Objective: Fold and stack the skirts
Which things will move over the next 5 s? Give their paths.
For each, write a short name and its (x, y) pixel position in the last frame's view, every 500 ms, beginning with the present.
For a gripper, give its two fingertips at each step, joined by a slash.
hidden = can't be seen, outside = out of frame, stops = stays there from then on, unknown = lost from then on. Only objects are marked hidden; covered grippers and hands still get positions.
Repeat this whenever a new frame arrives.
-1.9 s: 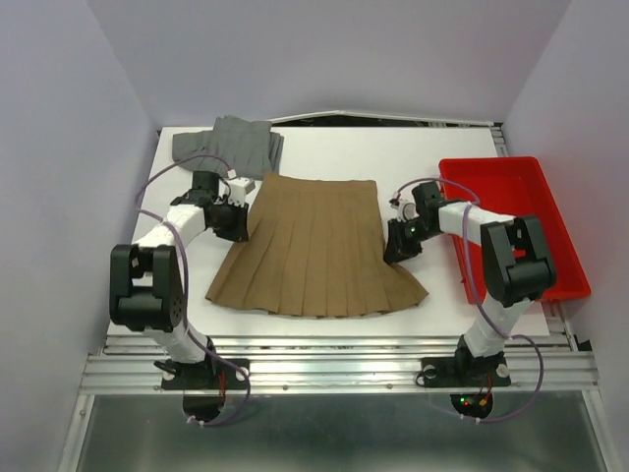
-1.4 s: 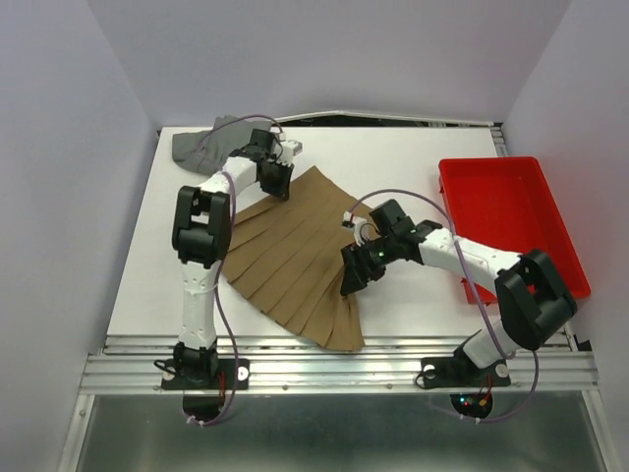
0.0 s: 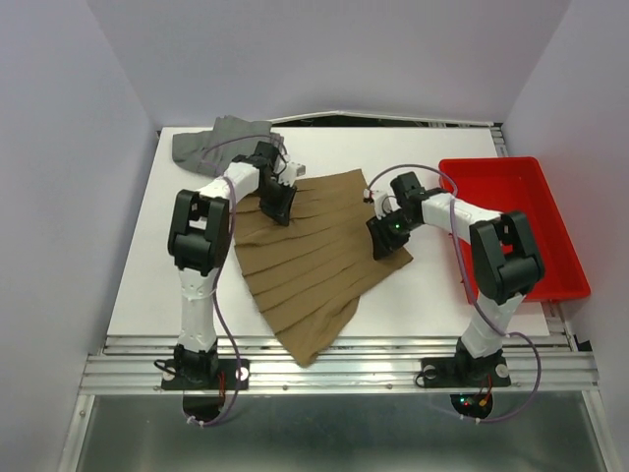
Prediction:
brown pleated skirt: (311, 253) (293, 264) (297, 274) (298, 272) (298, 272) (298, 272) (297, 267) (302, 245) (306, 234) (309, 250) (311, 261)
robot's left gripper: (285, 223)/(289, 224) (285, 230)/(289, 232) (275, 216)/(288, 227) (241, 160)/(252, 172) (246, 181)/(255, 194) (241, 199)/(246, 208) (240, 197)/(240, 197) (243, 155)/(243, 155) (238, 156)/(238, 156) (248, 238)/(248, 238) (250, 252)/(250, 252)
robot's right gripper: (374, 259)/(381, 254) (354, 297)/(360, 292) (358, 288)/(368, 275) (360, 189)/(372, 177) (357, 209)/(366, 196) (359, 208)/(362, 203) (361, 206)/(361, 206) (370, 172)/(370, 172) (377, 162)/(377, 162) (386, 220)/(386, 220) (385, 234)/(385, 234)

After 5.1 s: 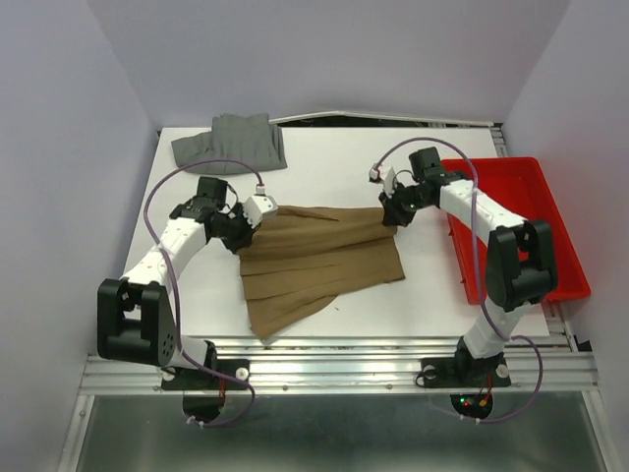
brown pleated skirt: (311, 261) (313, 264) (313, 268) (313, 269) (313, 272) (313, 272) (316, 277) (316, 278) (316, 278) (311, 262) (305, 249)
robot's left gripper: (250, 242)/(250, 242) (250, 248)/(250, 248) (256, 284)/(256, 284) (256, 258)/(256, 258) (251, 287)/(251, 287) (252, 286)/(252, 286) (255, 292)/(255, 292) (257, 274)/(259, 299) (271, 261)/(276, 267) (281, 234)/(282, 236) (284, 178)/(292, 184)
robot's right gripper: (384, 221)/(384, 221) (389, 232)/(389, 232) (388, 264)/(388, 264) (385, 234)/(385, 234) (388, 288)/(388, 288) (388, 274)/(388, 274) (396, 289)/(396, 289) (396, 305)/(398, 285) (373, 260)/(376, 251) (377, 285)/(380, 279) (331, 285)/(337, 276)

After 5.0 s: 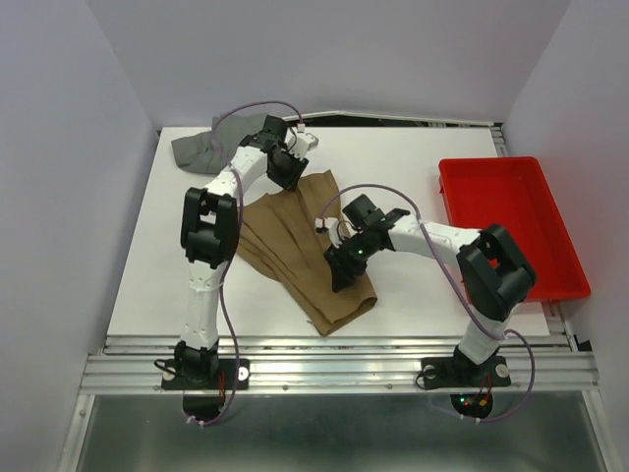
brown pleated skirt: (305, 249) (304, 249) (304, 249) (310, 244) (324, 231) (330, 226) stops
robot's left gripper: (287, 184)/(295, 189) (252, 202)/(257, 203) (254, 249)/(254, 249) (259, 242)/(259, 242) (290, 209)/(290, 209) (286, 223)/(286, 223) (301, 250)/(301, 250) (301, 255)/(301, 255) (303, 254)/(303, 254) (306, 252)/(306, 252) (305, 257)/(305, 257)
robot's right gripper: (333, 290)/(339, 281) (323, 265)/(332, 257) (319, 284)/(331, 274) (344, 274)/(357, 267) (363, 256)/(375, 253) (336, 243)/(347, 240) (316, 265)/(326, 260) (311, 262)/(322, 257) (312, 261)/(317, 258) stops

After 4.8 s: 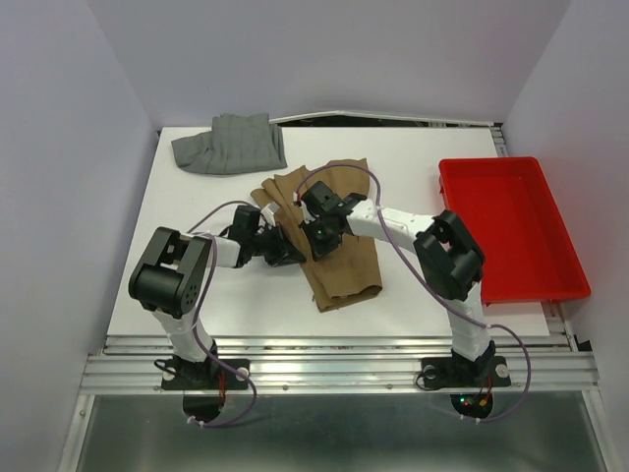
brown pleated skirt: (329, 226) (327, 227) (325, 228) (325, 228) (325, 228) (325, 228) (323, 226) (321, 223) (321, 223) (321, 228) (328, 250)
robot's left gripper: (304, 258)/(304, 258) (305, 257)/(305, 257) (292, 252)/(298, 249) (275, 222)/(280, 223) (337, 271)/(337, 271) (320, 258)/(330, 263) (333, 274)/(339, 302) (334, 280)/(338, 307) (337, 287)/(338, 301) (337, 295)/(337, 295) (351, 310)/(351, 310)
robot's right gripper: (315, 258)/(315, 258) (308, 260)/(308, 260) (307, 263)/(307, 263) (295, 250)/(312, 246) (348, 264)/(354, 265) (347, 293)/(352, 295) (335, 264)/(344, 267) (330, 250)/(338, 252) (334, 257)/(340, 258) (334, 259)/(340, 260) (325, 210)/(335, 207)

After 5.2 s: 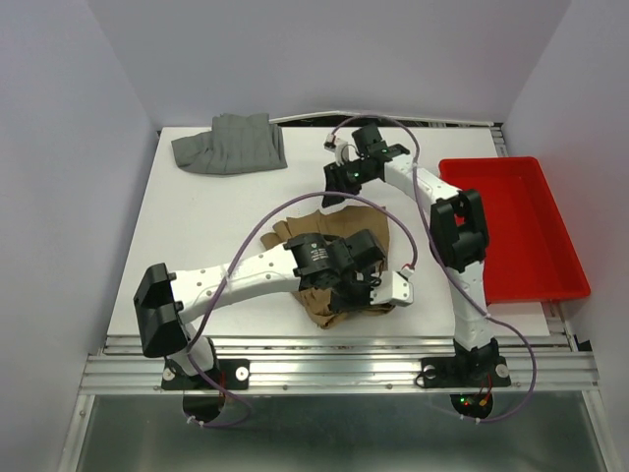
brown pleated skirt: (336, 261) (338, 275) (335, 272) (334, 268) (332, 265) (333, 265) (334, 263) (336, 258) (338, 253) stops
robot's left gripper: (356, 310)/(356, 310) (346, 256)/(346, 256) (329, 239)/(329, 239) (330, 233)/(330, 234) (319, 199)/(326, 223) (242, 189)/(268, 196) (250, 263)/(268, 255) (278, 244)/(278, 244) (285, 219)/(285, 219) (289, 218)/(289, 218) (287, 220)/(293, 214)
robot's right gripper: (323, 207)/(330, 203) (329, 245)/(331, 245) (327, 249)/(328, 249) (329, 240)/(331, 240) (354, 198)/(364, 196) (329, 214)/(340, 206) (331, 235)/(346, 227) (316, 208)/(331, 200) (289, 236)/(304, 233) (280, 231)/(294, 231) (286, 233)/(286, 233)

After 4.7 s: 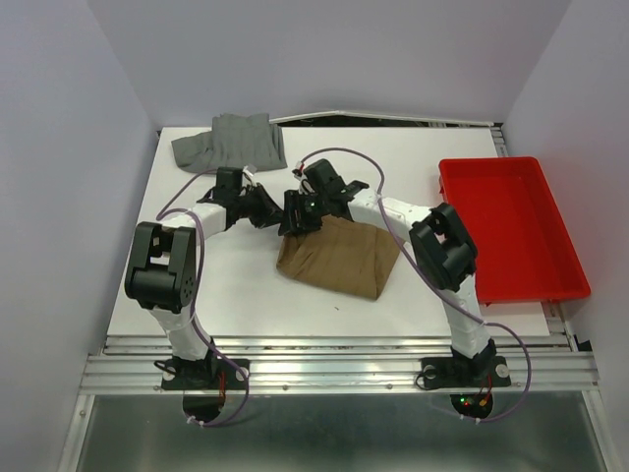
brown pleated skirt: (338, 253) (338, 253) (338, 252) (339, 251) (340, 249) (340, 248) (339, 240) (338, 228) (327, 181) (298, 151) (280, 132)
robot's left gripper: (289, 217)/(289, 217) (274, 221)/(292, 206) (247, 242)/(264, 234) (280, 246)/(295, 241) (298, 245)/(310, 240) (307, 249)/(319, 243) (313, 245)/(314, 244) (306, 225)/(309, 225) (301, 175)/(303, 175) (274, 133)/(277, 134) (262, 120)/(265, 121)
robot's right gripper: (279, 233)/(291, 233) (286, 233)/(286, 233) (283, 229)/(283, 229) (281, 225)/(281, 225) (280, 224)/(280, 224) (279, 222)/(279, 222) (279, 218)/(286, 218) (325, 153)/(352, 154) (370, 165)/(396, 170) (370, 173)/(396, 178) (370, 177)/(395, 182)

